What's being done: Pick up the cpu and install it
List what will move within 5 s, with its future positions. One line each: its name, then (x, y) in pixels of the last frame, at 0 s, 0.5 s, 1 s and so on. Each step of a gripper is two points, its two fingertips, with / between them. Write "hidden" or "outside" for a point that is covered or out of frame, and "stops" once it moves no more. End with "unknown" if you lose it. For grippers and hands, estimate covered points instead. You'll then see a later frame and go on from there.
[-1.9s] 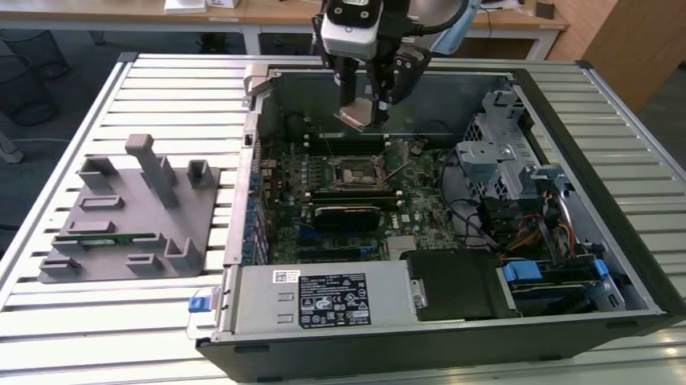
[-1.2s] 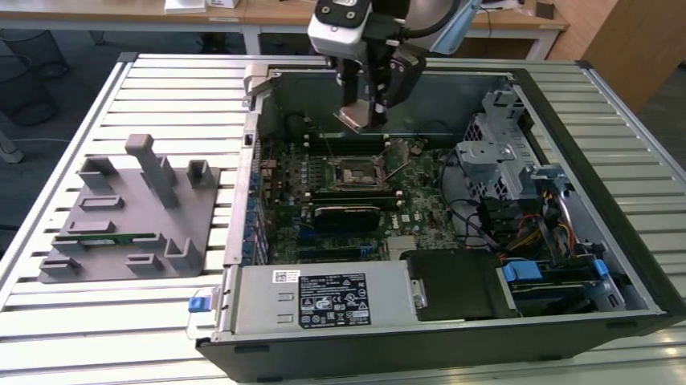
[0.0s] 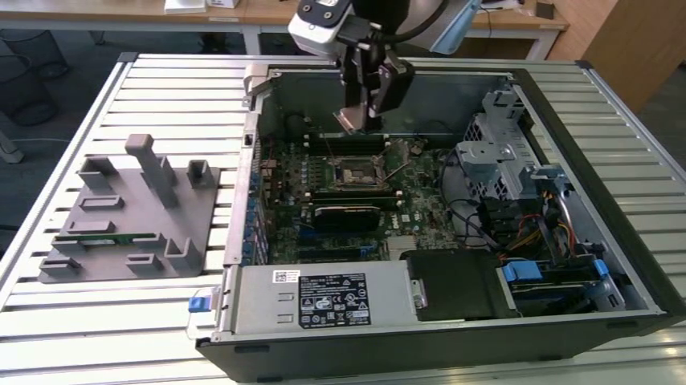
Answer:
silver square CPU: (358, 117) (357, 118) (357, 119) (357, 119) (357, 120) (358, 121) (360, 122) (363, 124) (365, 125) stops
gripper: (370, 137)/(353, 117) (368, 138)/(354, 118) (366, 140)/(355, 119) (364, 142)/(356, 120) (362, 143)/(357, 121) (361, 143)/(357, 121) (360, 144)/(358, 122) (361, 147)/(357, 126) (366, 146)/(362, 125) (371, 145)/(367, 125) (373, 144)/(369, 125)

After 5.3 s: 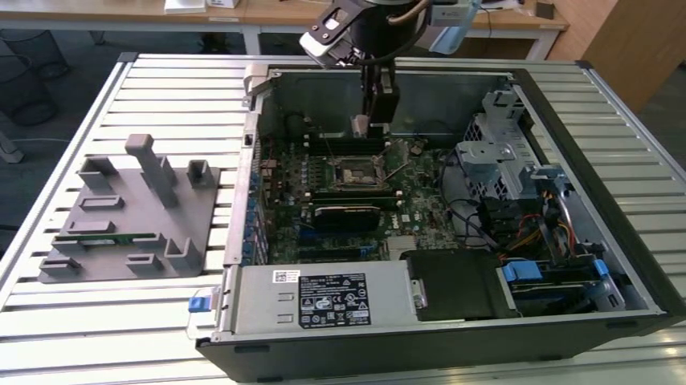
silver square CPU: (370, 125) (369, 129) (369, 133) (368, 137) (368, 141) (366, 145) (365, 149) (364, 152) (363, 155) stops
gripper: (373, 144)/(369, 124) (372, 146)/(368, 127) (371, 150)/(367, 131) (371, 155)/(367, 135) (370, 159)/(366, 140) (370, 163)/(366, 144) (369, 167)/(365, 148) (368, 171)/(364, 152) (366, 173)/(363, 154) stops

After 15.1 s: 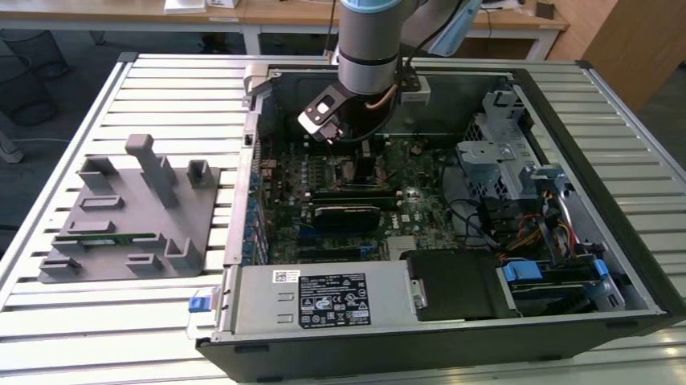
gripper: (359, 189)/(356, 168) (359, 188)/(356, 167) (359, 186)/(356, 165) (359, 182)/(357, 166) (358, 178)/(357, 170) (358, 176)/(357, 171) (358, 175)/(357, 170) (358, 173)/(357, 168) stops

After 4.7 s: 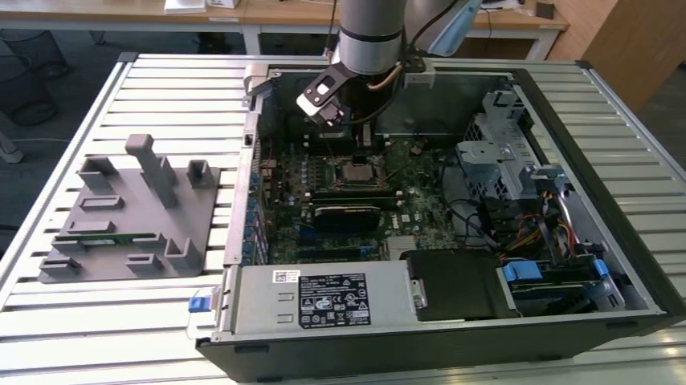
gripper: (358, 169)/(358, 168) (358, 168)/(358, 167) (358, 165)/(358, 165) (359, 162)/(359, 161) (360, 155)/(360, 155) (360, 152)/(360, 152) (361, 156)/(361, 156) (372, 157)/(372, 157) (384, 157)/(384, 157) (387, 156)/(387, 156) (390, 152)/(390, 152)

